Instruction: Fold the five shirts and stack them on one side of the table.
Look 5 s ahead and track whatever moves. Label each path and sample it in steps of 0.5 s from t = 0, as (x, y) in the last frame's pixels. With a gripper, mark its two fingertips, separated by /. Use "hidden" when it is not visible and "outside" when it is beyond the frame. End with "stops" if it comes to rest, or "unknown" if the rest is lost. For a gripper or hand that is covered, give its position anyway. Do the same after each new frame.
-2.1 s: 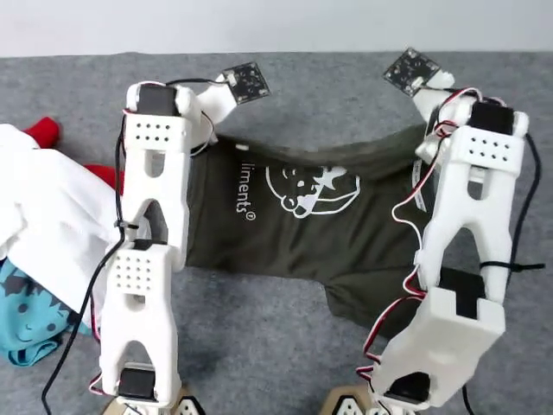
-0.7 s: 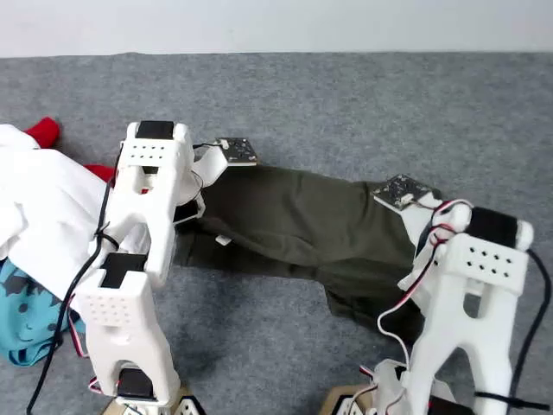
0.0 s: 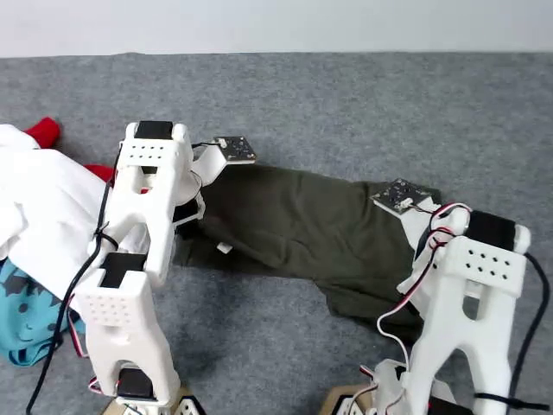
left gripper: (188, 233)/(179, 218) (183, 220)/(174, 206) (183, 226)/(170, 204) (197, 196)/(176, 178) (202, 187)/(180, 174) (199, 179)/(178, 168) (223, 172)/(204, 160) (278, 210)/(264, 193) (339, 276)/(334, 256) (388, 329)/(389, 306) (390, 329)/(392, 306)
right gripper: (408, 291)/(423, 278) (411, 283)/(428, 270) (407, 265)/(424, 254) (397, 222)/(416, 214) (394, 206)/(413, 201) (395, 202)/(414, 198) (404, 188)/(424, 184) (423, 182)/(443, 178) outside outside outside

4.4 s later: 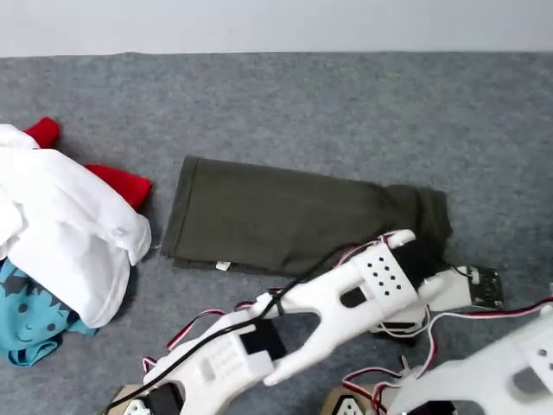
left gripper: (387, 329)/(389, 306) (390, 329)/(391, 306) (392, 329)/(394, 305) (393, 326)/(394, 304) (386, 314)/(385, 297) (378, 303)/(377, 290) (368, 297)/(366, 292) (373, 292)/(372, 287) (358, 271)/(355, 266) (340, 255)/(336, 250) (318, 230)/(313, 224)

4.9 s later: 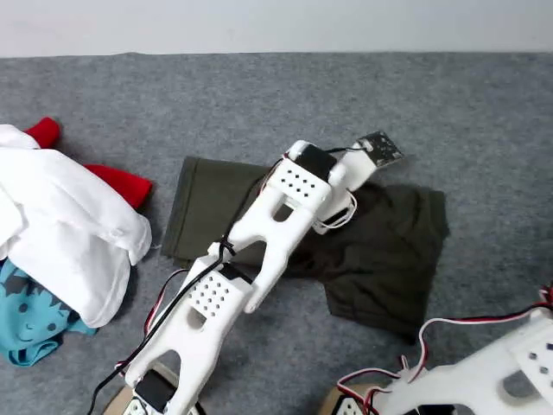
dark green t-shirt: (316, 236) (316, 236) (316, 236) (316, 236) (316, 236) (316, 236) (316, 235) (313, 231) (308, 224) stops
left gripper: (318, 227)/(314, 222) (318, 242)/(311, 233) (318, 258)/(308, 245) (339, 283)/(331, 266) (375, 314)/(371, 293) (388, 322)/(387, 304) (388, 313)/(386, 303) (375, 290)/(374, 285) (361, 258)/(358, 252) (369, 245)/(366, 239) (377, 232)/(374, 227)

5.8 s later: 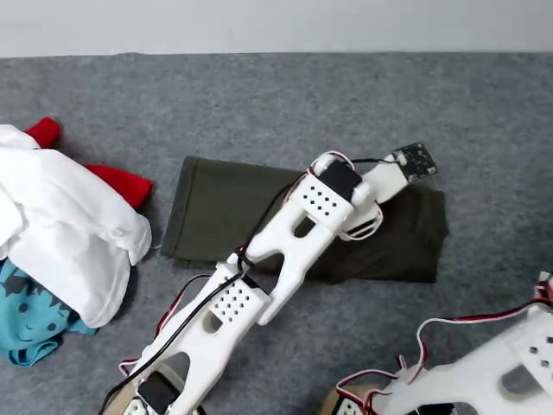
left gripper: (355, 232)/(344, 215) (352, 231)/(340, 215) (339, 264)/(329, 246) (340, 255)/(329, 239) (347, 243)/(336, 226) (328, 265)/(319, 250) (309, 218)/(296, 204) (239, 192)/(220, 182) (194, 200)/(172, 195) (195, 205)/(178, 200) (195, 206)/(189, 203)

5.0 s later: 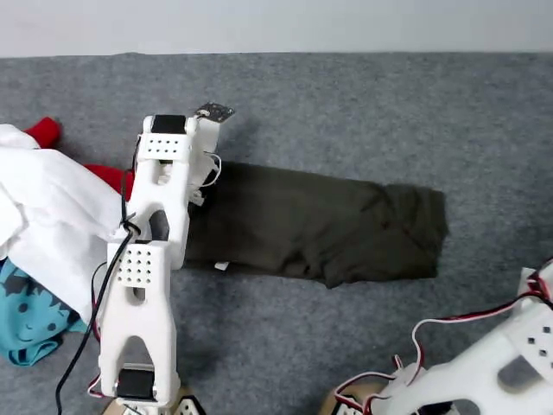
dark green t-shirt: (308, 224) (324, 223) (349, 222) (367, 220) (371, 222) (373, 227) stops
left gripper: (195, 206)/(189, 203) (230, 184)/(225, 182) (300, 187)/(295, 183) (358, 188)/(353, 183) (390, 196)/(385, 189) (394, 200)/(383, 185) (302, 147)/(287, 134) (171, 197)/(151, 191) (149, 223)/(128, 220) stops
right gripper: outside outside outside outside outside outside (455, 268)/(475, 275) (366, 236)/(387, 240) (337, 226)/(356, 228) (331, 220)/(349, 222) (337, 218)/(353, 219)

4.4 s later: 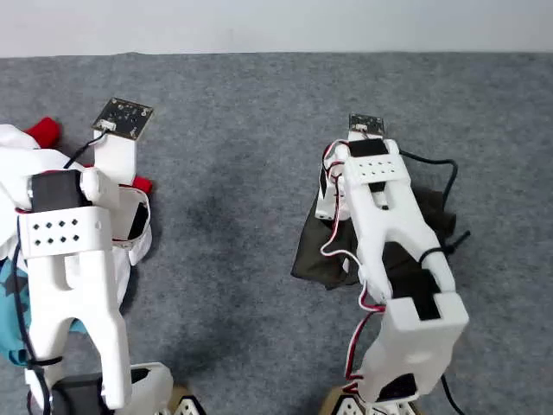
dark green t-shirt: (372, 231) (372, 231) (372, 231) (372, 231) (370, 231) (376, 231) (384, 232) (392, 232) (392, 237) (392, 243) (391, 245)
left gripper: (149, 223)/(128, 220) (149, 223)/(128, 220) (149, 223)/(128, 220) (149, 225)/(128, 222) (147, 233)/(126, 229) stops
right gripper: (330, 220)/(348, 222) (336, 218)/(353, 220) (341, 216)/(357, 217) (334, 218)/(349, 220) (337, 223)/(344, 224) (368, 230)/(374, 232) (408, 238)/(413, 241) (447, 247)/(452, 250) (449, 234)/(458, 238) (442, 216)/(457, 222) (437, 211)/(453, 217)

